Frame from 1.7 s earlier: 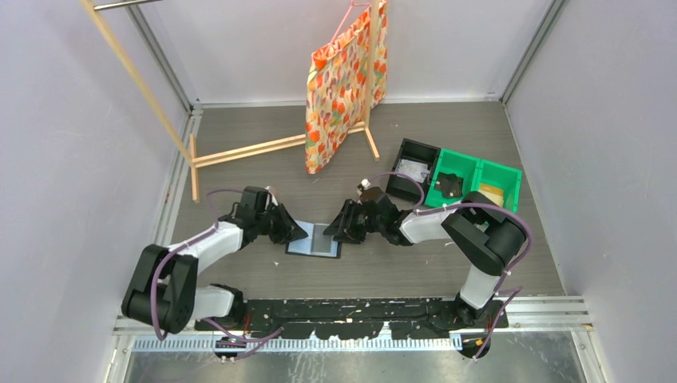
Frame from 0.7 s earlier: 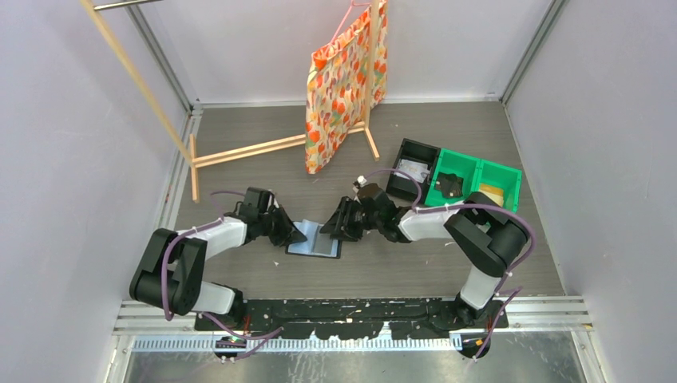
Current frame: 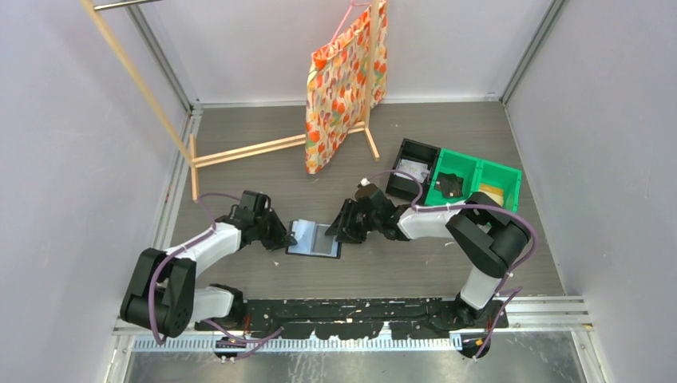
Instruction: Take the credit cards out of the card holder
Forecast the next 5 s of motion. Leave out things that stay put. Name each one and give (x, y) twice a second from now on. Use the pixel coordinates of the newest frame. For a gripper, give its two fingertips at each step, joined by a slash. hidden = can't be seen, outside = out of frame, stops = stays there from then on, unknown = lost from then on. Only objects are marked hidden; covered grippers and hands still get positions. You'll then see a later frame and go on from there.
black credit card with chip: (324, 240) (322, 240) (320, 238) (315, 237) (307, 237) (301, 238) (301, 238) (301, 238) (306, 236) (310, 235) (313, 235)
robot's left gripper: (294, 243)/(295, 242) (297, 242)/(297, 241) (297, 242)/(297, 241) (297, 242)/(297, 241) (278, 246)/(279, 245) (279, 239)/(282, 237) (295, 235)/(297, 233) (289, 240)/(297, 234) (294, 240)/(300, 235) (302, 239)/(302, 239) (303, 238)/(304, 238)
robot's right gripper: (327, 234)/(336, 239) (324, 236)/(333, 240) (320, 235)/(329, 239) (311, 233)/(320, 236) (299, 228)/(308, 231) (302, 228)/(311, 231) (309, 235)/(319, 240) (308, 233)/(318, 239) (308, 233)/(318, 239) (309, 234)/(318, 239) (320, 234)/(329, 240)

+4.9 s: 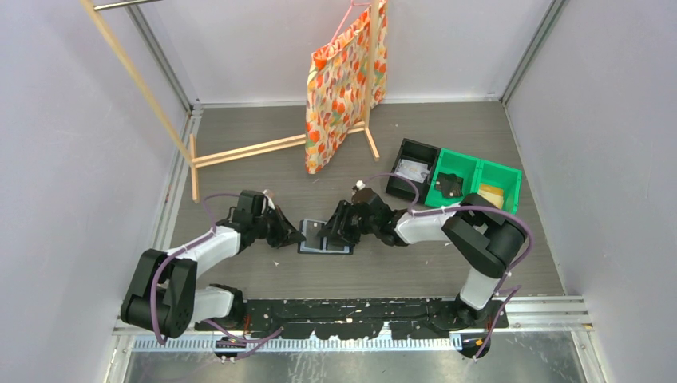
black credit card with chip: (313, 235) (315, 235) (315, 233) (315, 233) (316, 233) (318, 233) (325, 234) (336, 230) (360, 214) (432, 186) hidden
robot's right gripper: (319, 234)/(329, 240) (325, 229)/(333, 236) (323, 228)/(330, 236) (321, 228)/(328, 236) (322, 230)/(325, 235) (323, 231)/(323, 232) (333, 234)/(333, 234) (340, 239)/(340, 239) (370, 211)/(370, 211) (446, 188)/(446, 188) (471, 175)/(471, 175)

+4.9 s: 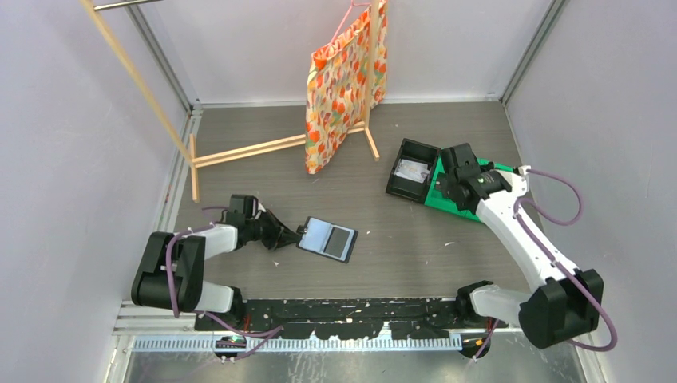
robot's left gripper: (300, 238)/(300, 237) (298, 238)/(298, 238) (297, 239)/(297, 239) (297, 242)/(297, 242) (290, 229)/(292, 227) (322, 236)/(325, 234) (325, 237)/(328, 235) (328, 240)/(332, 237) stops
robot's right gripper: (471, 176)/(471, 176) (462, 175)/(462, 175) (449, 174)/(447, 182) (454, 159)/(454, 174) (359, 217)/(371, 222) (337, 240)/(344, 243) (343, 242)/(351, 245) (345, 241)/(350, 244) (344, 239)/(345, 241) stops

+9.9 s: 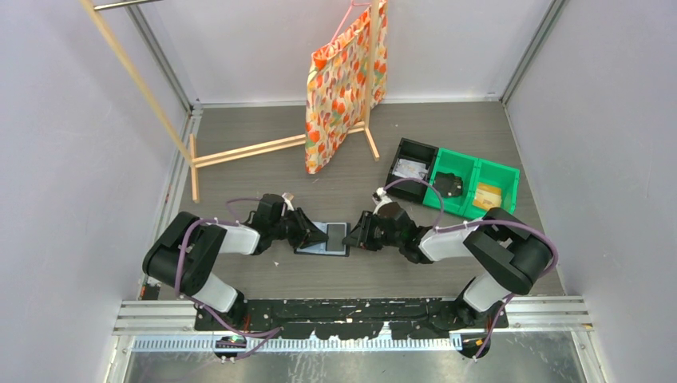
robot's right gripper: (343, 241)/(349, 242) (340, 237)/(345, 238) (340, 239)/(345, 240) (338, 238)/(339, 239) (335, 237)/(335, 237) (334, 238)/(334, 238) (333, 238)/(335, 240) (334, 238)/(334, 239) stops

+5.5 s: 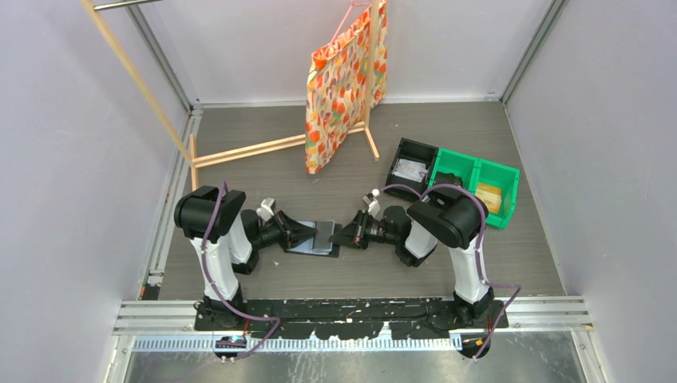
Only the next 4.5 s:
robot's right gripper: (330, 239)/(330, 239) (330, 239)/(330, 239) (333, 238)/(333, 238) (336, 238)/(336, 238) (342, 235)/(346, 241) (350, 232)/(357, 237) (333, 218)/(340, 225) (320, 220)/(323, 228) (317, 224)/(319, 232) (320, 226)/(322, 233)

